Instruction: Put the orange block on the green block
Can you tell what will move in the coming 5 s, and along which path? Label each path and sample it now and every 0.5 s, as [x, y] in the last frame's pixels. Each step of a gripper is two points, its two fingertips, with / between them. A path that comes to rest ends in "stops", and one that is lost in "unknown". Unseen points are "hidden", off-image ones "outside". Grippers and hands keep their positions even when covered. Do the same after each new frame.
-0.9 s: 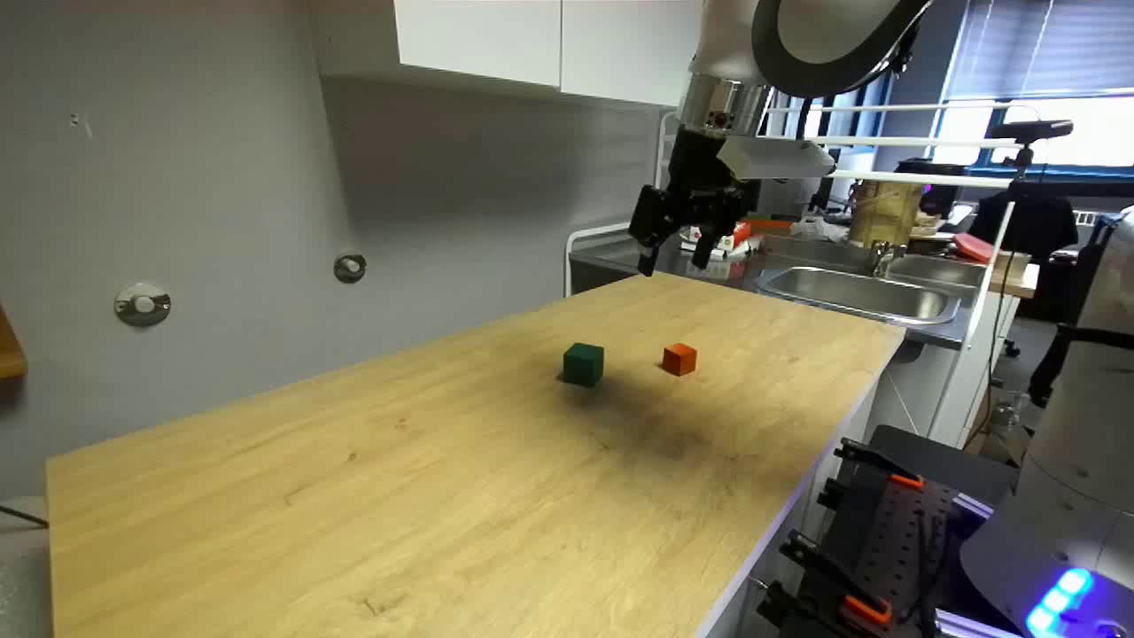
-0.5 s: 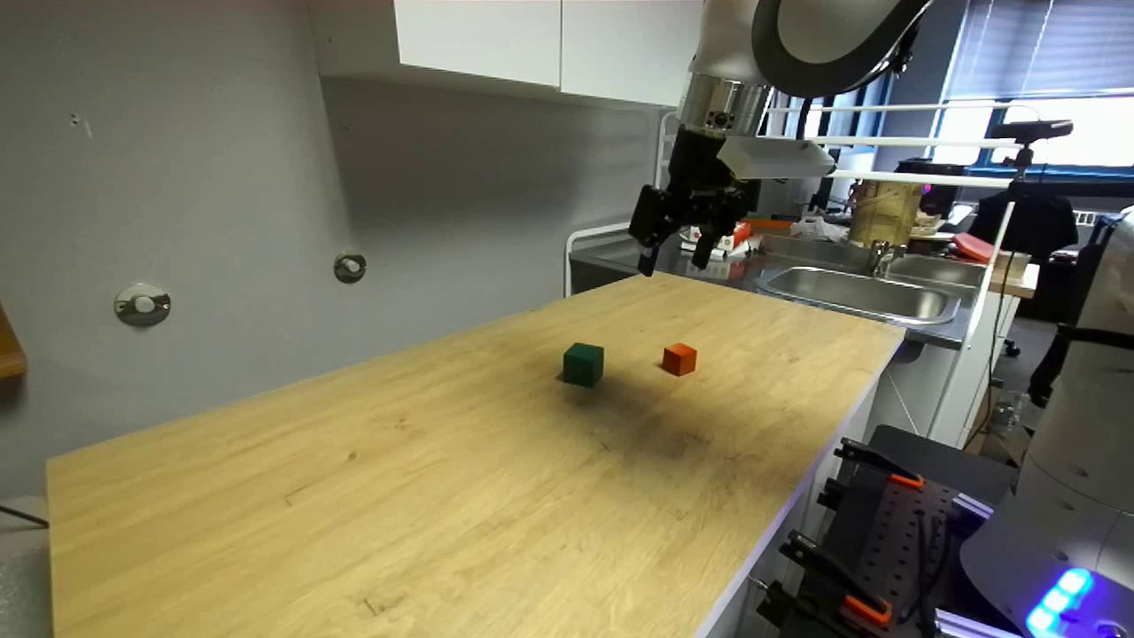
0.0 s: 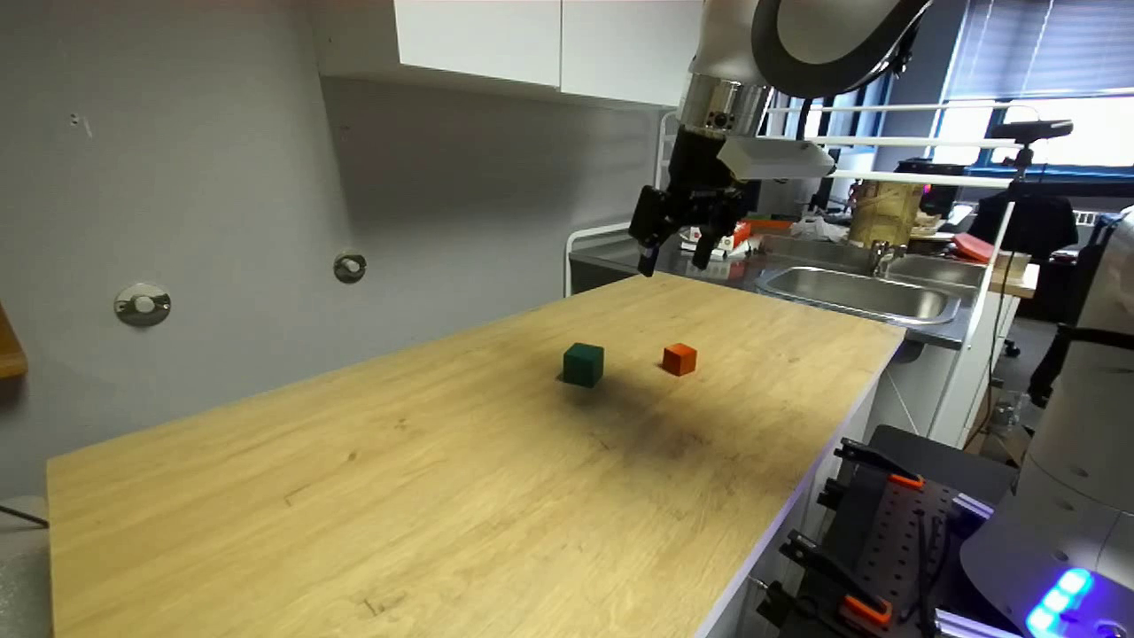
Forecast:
orange block: [679, 360] [679, 360] [679, 360] [679, 360] [679, 360] [679, 360] [676, 355] [654, 336] [623, 318] [604, 325] [588, 333]
gripper: [695, 264]/[647, 272] [714, 271]/[665, 277] [728, 297]/[680, 301] [710, 309]/[668, 315] [692, 328]/[654, 335] [693, 359]/[662, 367] [687, 362]/[670, 366] [666, 340]/[648, 345] [630, 320]/[612, 326] [604, 326]/[587, 333] [597, 335]/[580, 344]

